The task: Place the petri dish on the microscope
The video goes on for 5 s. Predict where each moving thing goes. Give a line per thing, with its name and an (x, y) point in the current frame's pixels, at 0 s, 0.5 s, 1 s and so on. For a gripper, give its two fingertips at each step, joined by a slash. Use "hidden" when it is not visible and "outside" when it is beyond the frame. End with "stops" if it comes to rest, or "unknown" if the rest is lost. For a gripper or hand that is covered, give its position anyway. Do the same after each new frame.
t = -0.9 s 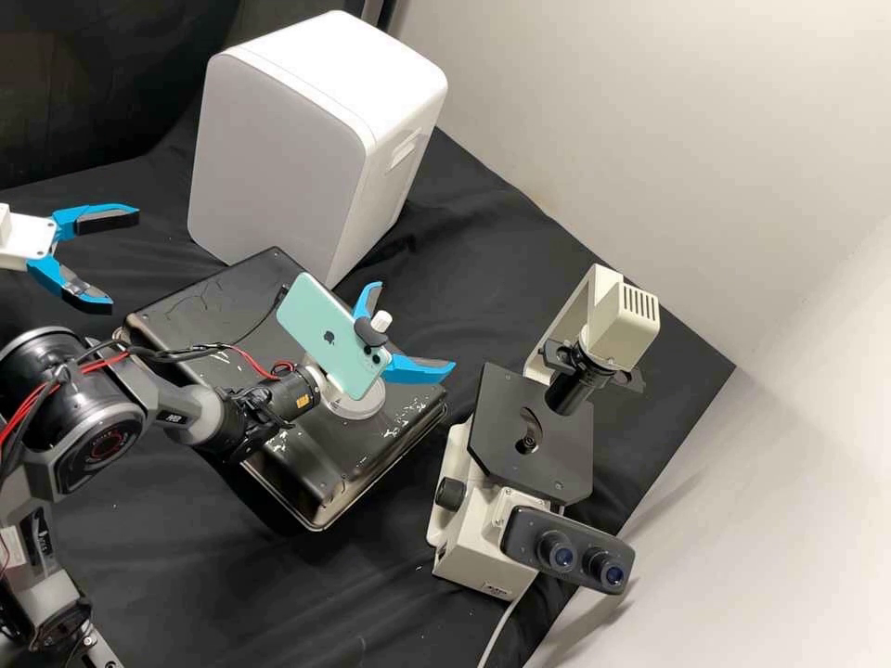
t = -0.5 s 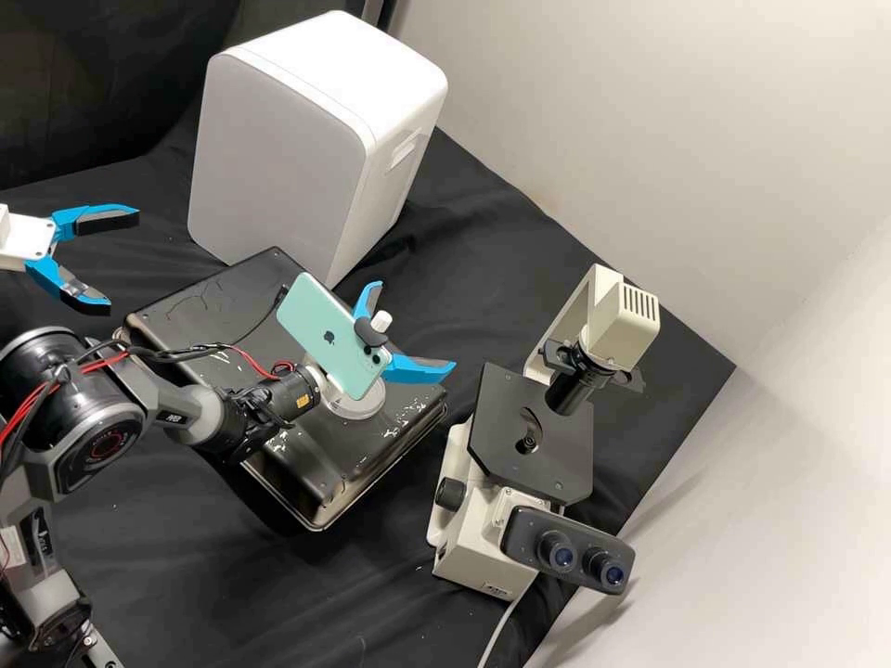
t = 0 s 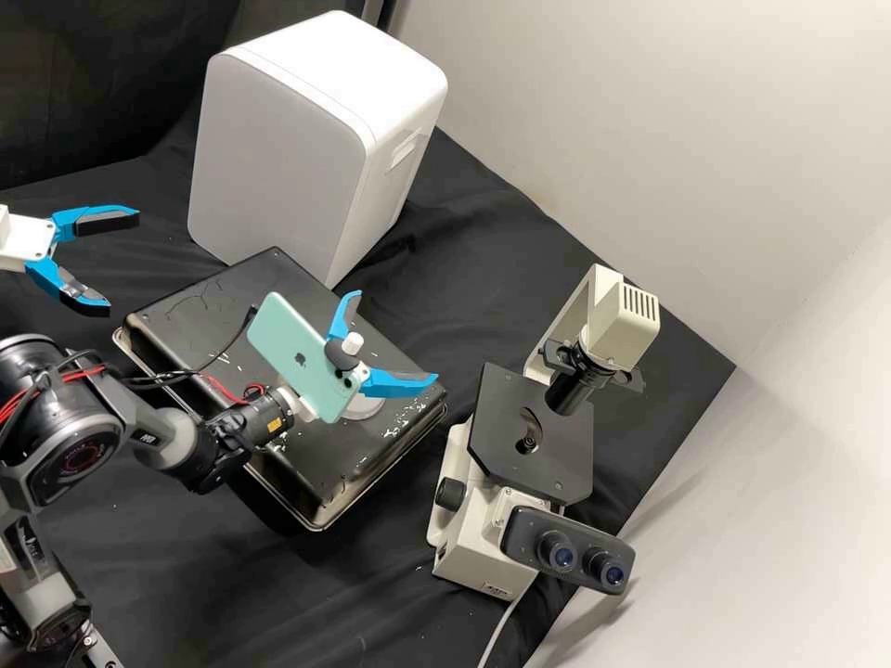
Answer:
right gripper: (361, 291)/(439, 376) (333, 319)/(409, 401) (319, 335)/(394, 416) (320, 331)/(397, 412) (327, 330)/(402, 411) (331, 331)/(402, 409) (338, 335)/(400, 403) (340, 338)/(395, 396) (332, 337)/(395, 402) (323, 336)/(395, 407) (319, 334)/(394, 409)

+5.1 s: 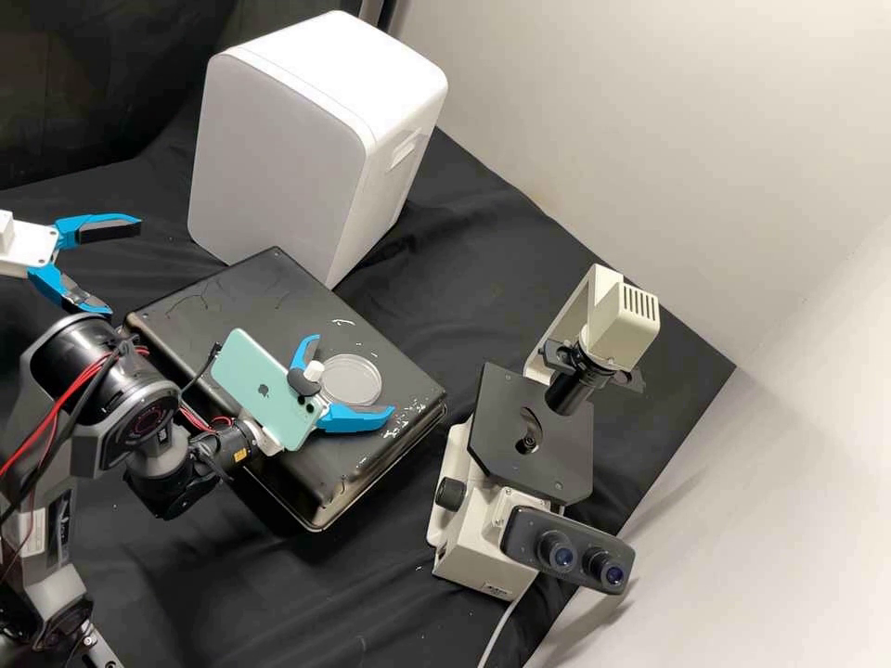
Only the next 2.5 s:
clear petri dish: (349, 381) (349, 381) (350, 381) (351, 380) (356, 388) (380, 391)
right gripper: (319, 334)/(394, 409) (330, 341)/(391, 402) (334, 342)/(390, 399) (338, 344)/(389, 395) (345, 349)/(395, 405) (373, 348)/(422, 412)

